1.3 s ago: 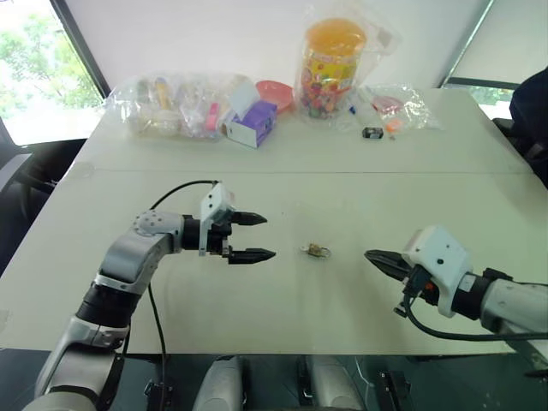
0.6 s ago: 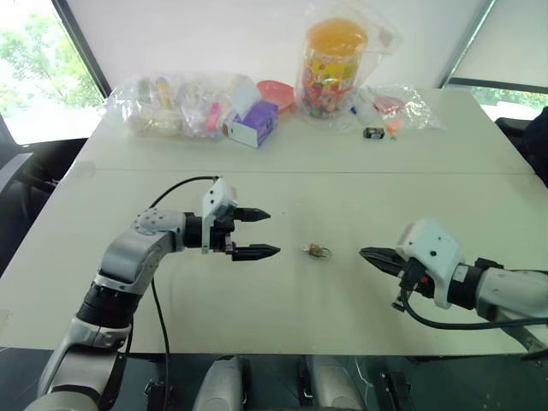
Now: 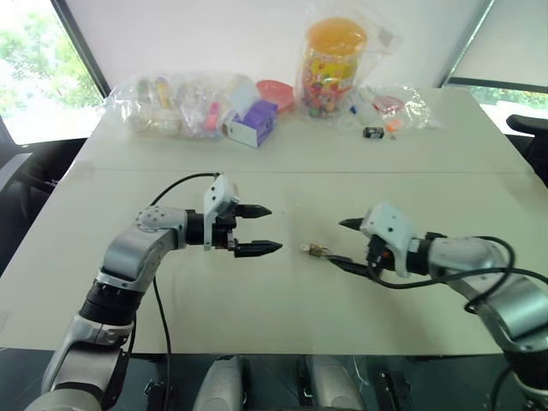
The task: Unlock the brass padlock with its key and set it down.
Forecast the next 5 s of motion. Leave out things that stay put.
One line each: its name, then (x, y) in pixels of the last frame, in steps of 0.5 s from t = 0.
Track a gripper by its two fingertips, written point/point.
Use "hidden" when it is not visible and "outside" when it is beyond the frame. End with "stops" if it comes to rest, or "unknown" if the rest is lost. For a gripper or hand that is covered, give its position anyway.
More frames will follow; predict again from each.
brass padlock: (319, 251) (319, 243) (319, 235) (318, 229) (315, 232) (313, 235) (314, 230) (318, 221) (319, 219) (318, 220) (314, 227)
small silver key: (306, 248) (305, 241) (304, 233) (301, 227) (299, 231) (297, 234) (298, 228) (301, 218) (303, 216) (301, 217) (298, 224)
left gripper: (272, 212)/(283, 246) (279, 212)/(289, 245) (285, 212)/(295, 243) (290, 213)/(301, 243) (295, 224)/(300, 235) (298, 230)/(300, 233) (299, 224)/(300, 228) (300, 215)/(302, 221) (293, 213)/(301, 222) (290, 211)/(301, 221) (294, 217)/(300, 221)
right gripper: (338, 223)/(326, 257) (328, 222)/(319, 248) (317, 221)/(312, 240) (307, 219)/(305, 234) (303, 223)/(302, 239) (302, 226)/(301, 242) (302, 220)/(301, 236) (308, 211)/(304, 227) (310, 209)/(306, 224) (308, 209)/(305, 225) (304, 216)/(301, 232)

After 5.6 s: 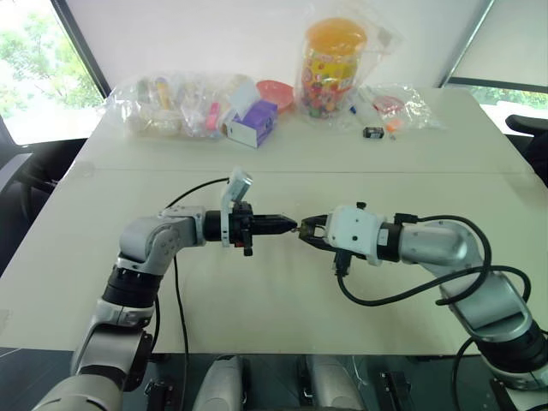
left gripper: (294, 223)/(298, 225) (291, 220)/(297, 223) (289, 217)/(296, 220) (289, 216)/(296, 215) (287, 215)/(294, 214) (292, 220)/(297, 219) (295, 224)/(300, 224) (295, 227)/(301, 231) (295, 231)/(302, 238) (298, 233)/(306, 241) (304, 237)/(309, 240)

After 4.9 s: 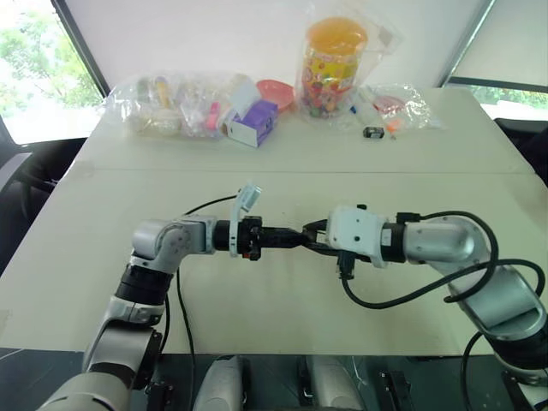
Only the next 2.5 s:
brass padlock: (316, 236) (313, 241) (301, 240) (305, 235) (314, 228) (309, 240)
small silver key: (300, 235) (297, 240) (286, 236) (289, 229) (299, 223) (295, 236)
left gripper: (304, 235)/(310, 239) (303, 242)/(307, 244) (290, 240)/(295, 242) (295, 234)/(301, 236) (306, 227)/(310, 229) (304, 240)/(307, 241)
right gripper: (303, 227)/(302, 244) (300, 222)/(295, 258) (322, 218)/(320, 222) (312, 230)/(310, 234) (331, 252)/(330, 255) (336, 253)/(334, 257)

